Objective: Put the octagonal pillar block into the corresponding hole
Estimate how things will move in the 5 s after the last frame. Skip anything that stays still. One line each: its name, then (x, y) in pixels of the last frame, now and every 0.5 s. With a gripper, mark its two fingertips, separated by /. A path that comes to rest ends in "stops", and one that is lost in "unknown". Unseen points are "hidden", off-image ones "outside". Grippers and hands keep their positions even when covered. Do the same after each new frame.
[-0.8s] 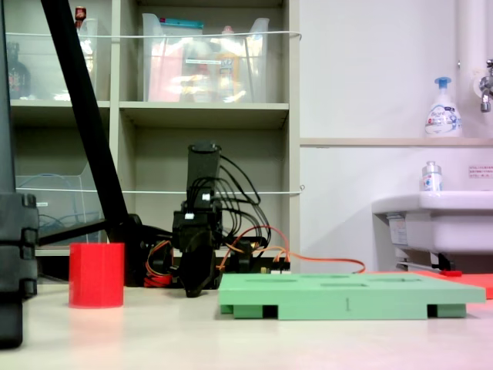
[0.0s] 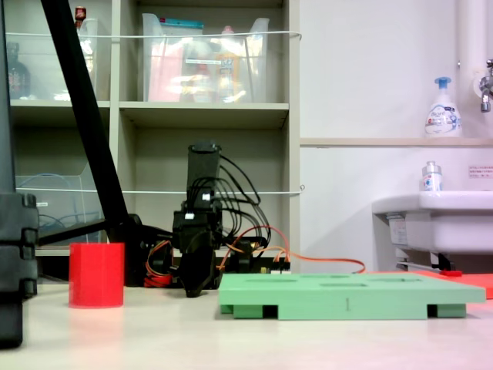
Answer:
red octagonal pillar block: (96, 275) (96, 275) (96, 275) (96, 275) (96, 275) (97, 275) (104, 273) (128, 243) (224, 224) (296, 231) (324, 243)
gripper: (201, 333)/(200, 312) (180, 326)/(186, 312) (174, 246)/(183, 241) (155, 222)/(168, 220) (142, 239)/(149, 248) (141, 253)/(146, 270) (145, 256)/(149, 270) (154, 230)/(164, 237) (199, 212)/(246, 212) (242, 222)/(291, 226) (269, 236)/(318, 237)

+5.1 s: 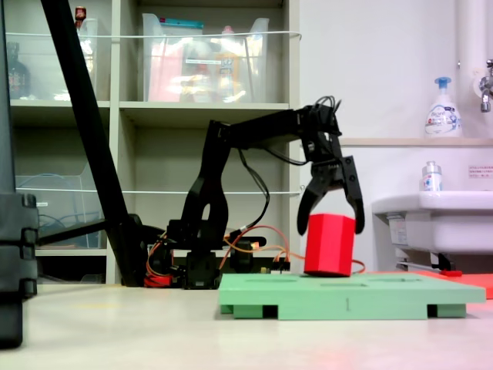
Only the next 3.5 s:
red octagonal pillar block: (330, 245) (328, 246) (326, 247) (327, 257) (326, 270) stops
gripper: (273, 237)/(322, 238) (272, 237)/(319, 239) (270, 236)/(317, 239) (272, 246)/(319, 250) (270, 253)/(318, 257) (250, 225)/(328, 230) (212, 158)/(248, 119) (187, 295)/(185, 265)

